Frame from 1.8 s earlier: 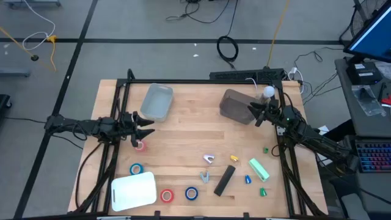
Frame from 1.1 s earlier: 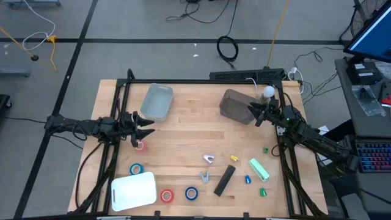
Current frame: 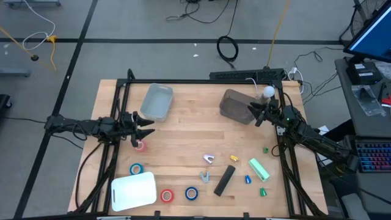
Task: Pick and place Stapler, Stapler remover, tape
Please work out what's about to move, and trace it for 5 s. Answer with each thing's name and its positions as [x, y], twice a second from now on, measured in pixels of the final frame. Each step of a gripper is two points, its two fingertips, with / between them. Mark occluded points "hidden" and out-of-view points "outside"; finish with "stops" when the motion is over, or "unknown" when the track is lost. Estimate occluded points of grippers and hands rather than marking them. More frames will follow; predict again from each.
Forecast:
robot's right gripper: [247, 109]/[249, 106] [247, 108]/[250, 105] [248, 107]/[250, 106] [246, 111]/[246, 110] [248, 118]/[248, 116] [252, 141]/[253, 140] [274, 149]/[275, 149] [279, 159]/[283, 157] [276, 162]/[285, 157] [265, 162]/[274, 157] [265, 164]/[274, 159]

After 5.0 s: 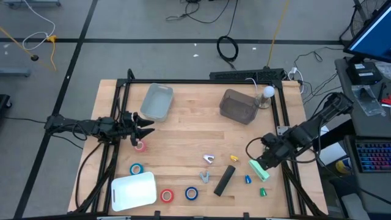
robot's right gripper: [265, 164]/[274, 159] [264, 165]/[272, 159] [265, 166]/[273, 161] [267, 170]/[276, 165] [262, 175]/[270, 169] [258, 177]/[267, 172] [261, 179]/[270, 175] [259, 180]/[267, 176] [260, 181]/[266, 177] [262, 179]/[266, 177] [260, 177]/[263, 175]

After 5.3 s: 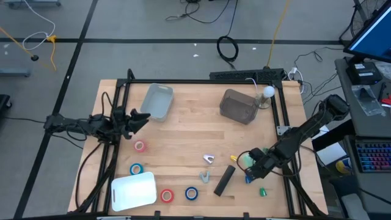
mint green stapler: [251, 164] [238, 153] [225, 143] [217, 128] [215, 122] [215, 120] [213, 121] [212, 125] [211, 129] [216, 130] [215, 130]
robot's left gripper: [151, 115]/[149, 121] [157, 113]/[157, 121] [176, 116]/[178, 125] [193, 117]/[196, 127] [201, 118]/[203, 127] [205, 117]/[208, 126] [208, 120]/[209, 129] [209, 119]/[211, 127] [211, 122]/[210, 130] [218, 125]/[218, 133] [220, 129]/[219, 135]
robot's right gripper: [252, 175]/[256, 173] [237, 168]/[240, 166] [225, 153]/[228, 151] [215, 137]/[217, 134] [210, 129]/[212, 126] [210, 129]/[212, 126] [209, 132]/[210, 129] [207, 140]/[208, 137] stops

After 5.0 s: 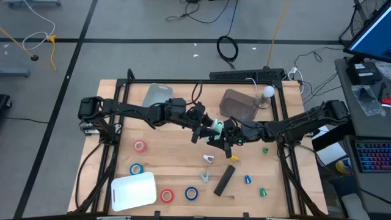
mint green stapler: [215, 130] [213, 129] [211, 128] [212, 122] [207, 118] [199, 116] [203, 120] [206, 118] [190, 104] [173, 90] [165, 90]
robot's left gripper: [220, 129]/[219, 135] [217, 131]/[216, 136] [215, 122]/[214, 127] [218, 115]/[217, 120] [215, 108]/[215, 112] [203, 112]/[202, 117] [208, 114]/[207, 119] [214, 112]/[213, 116] [202, 95]/[201, 99] [176, 84]/[179, 86] [162, 86]/[165, 86]
robot's right gripper: [206, 141]/[207, 138] [207, 146]/[208, 142] [208, 146]/[208, 142] [206, 141]/[206, 135] [208, 147]/[209, 140] [210, 134]/[210, 132] [209, 127]/[209, 127] [210, 126]/[210, 126] [215, 133]/[215, 133] [219, 134]/[219, 134] [219, 129]/[219, 129]

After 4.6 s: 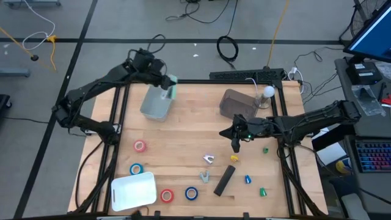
mint green stapler: [170, 87] [164, 90] [159, 94] [161, 97] [162, 100] [161, 102] stops
robot's left gripper: [171, 83]/[174, 84] [162, 86]/[165, 86] [161, 89]/[164, 89] [165, 95]/[167, 96] [165, 96]/[168, 97] [165, 97]/[168, 98] [157, 99]/[160, 101] [154, 104]/[157, 106] [153, 107]/[157, 108] [154, 108]/[158, 109] [155, 111]/[159, 112]
robot's right gripper: [219, 133]/[219, 133] [219, 127]/[219, 127] stops

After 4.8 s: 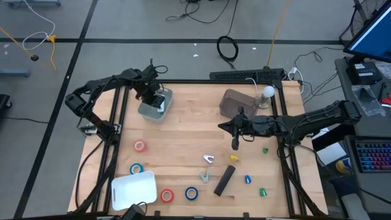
robot's left gripper: [155, 108]/[159, 109] [157, 111]/[161, 111] [159, 109]/[163, 109] [161, 108]/[163, 108] [161, 107]/[162, 107] [161, 99]/[161, 99] [146, 103]/[146, 103] [151, 115]/[151, 115] [156, 128]/[156, 128] [156, 132]/[157, 133] [154, 136]/[155, 136]
robot's right gripper: [218, 125]/[218, 125] [218, 124]/[218, 124] [218, 124]/[218, 124] [218, 124]/[218, 124] [218, 124]/[218, 124] [218, 124]/[218, 124] [229, 122]/[229, 122] [239, 131]/[239, 131] [245, 130]/[245, 130] stops

